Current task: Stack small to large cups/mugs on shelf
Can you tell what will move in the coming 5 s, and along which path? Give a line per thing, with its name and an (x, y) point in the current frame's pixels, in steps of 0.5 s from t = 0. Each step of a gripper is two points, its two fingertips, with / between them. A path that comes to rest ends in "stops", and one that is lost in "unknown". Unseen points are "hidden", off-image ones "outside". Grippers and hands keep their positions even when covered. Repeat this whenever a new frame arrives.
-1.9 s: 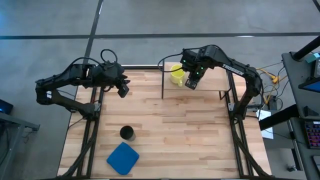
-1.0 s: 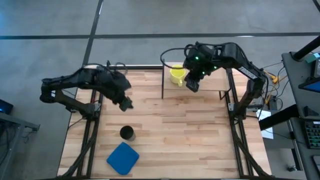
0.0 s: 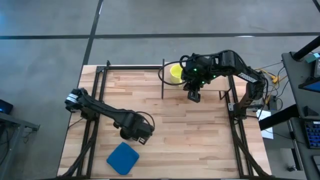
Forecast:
tall dark cup: (127, 133) (133, 131) (141, 125) (159, 112) (170, 111) stops
robot's left gripper: (133, 136)/(137, 138) (135, 136)/(135, 136) (143, 130)/(143, 130) (163, 117)/(163, 117) (171, 115)/(171, 115) (169, 112)/(169, 112) (170, 112)/(170, 112) (172, 112)/(173, 114) (174, 114)/(174, 116) (159, 100)/(160, 102) (155, 96)/(156, 98)
robot's right gripper: (184, 89)/(184, 88) (188, 88)/(188, 87) (197, 87)/(197, 86) (205, 92)/(206, 91) (209, 96)/(209, 95) (207, 95)/(207, 94) (205, 95)/(206, 94) (205, 95)/(206, 94) (199, 94)/(199, 93) (179, 104)/(179, 103) (174, 112)/(174, 110)

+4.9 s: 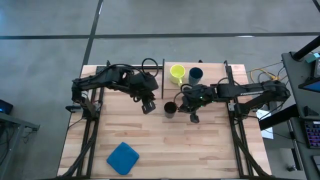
tall dark cup: (170, 109) (170, 109) (170, 109) (170, 109) (170, 109) (170, 109) (175, 108) hidden hidden (221, 82) (222, 78)
robot's right gripper: (178, 111)/(178, 110) (167, 115)/(167, 112) (168, 116)/(168, 114) (168, 112)/(168, 110) (169, 113)/(169, 110) (169, 114)/(169, 111) (172, 110)/(172, 110) (189, 111)/(189, 111) (208, 98)/(208, 98) (215, 80)/(215, 80) (217, 78)/(217, 78)

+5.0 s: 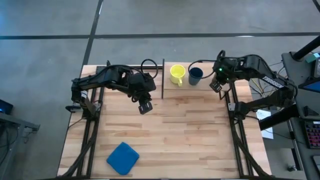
robot's left gripper: (151, 97)/(152, 99) (151, 97)/(152, 99) (151, 97)/(152, 99) (151, 97)/(152, 99) (151, 97)/(152, 99) (151, 97)/(152, 99) (151, 96)/(152, 99) (151, 93)/(152, 95) (155, 90)/(155, 90) (146, 82)/(146, 82) (144, 81)/(144, 81)
robot's right gripper: (217, 78)/(217, 78) (217, 78)/(217, 78) (212, 79)/(212, 79) (213, 79)/(214, 78) (213, 79)/(215, 77) (214, 77)/(216, 75) (217, 65)/(219, 63) (222, 65)/(223, 64) (220, 77)/(220, 77) (212, 93)/(212, 93) (212, 91)/(212, 91)

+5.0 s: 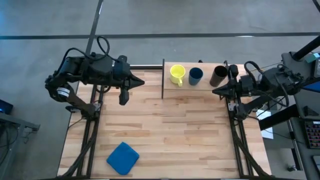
robot's left gripper: (144, 81)/(144, 81) (134, 79)/(134, 79) (128, 77)/(128, 77) (126, 81)/(126, 81) (123, 85)/(123, 85) (120, 91)/(120, 91) (116, 94)/(116, 94) (119, 98)/(119, 98) (120, 100)/(120, 100) stops
robot's right gripper: (212, 91)/(212, 91) (211, 85)/(211, 85) (206, 79)/(206, 79) (201, 83)/(201, 83) (203, 89)/(203, 89) (206, 100)/(206, 100) (210, 100)/(210, 100) (210, 102)/(210, 102) (209, 103)/(209, 103) (206, 105)/(206, 105) (206, 105)/(206, 105)

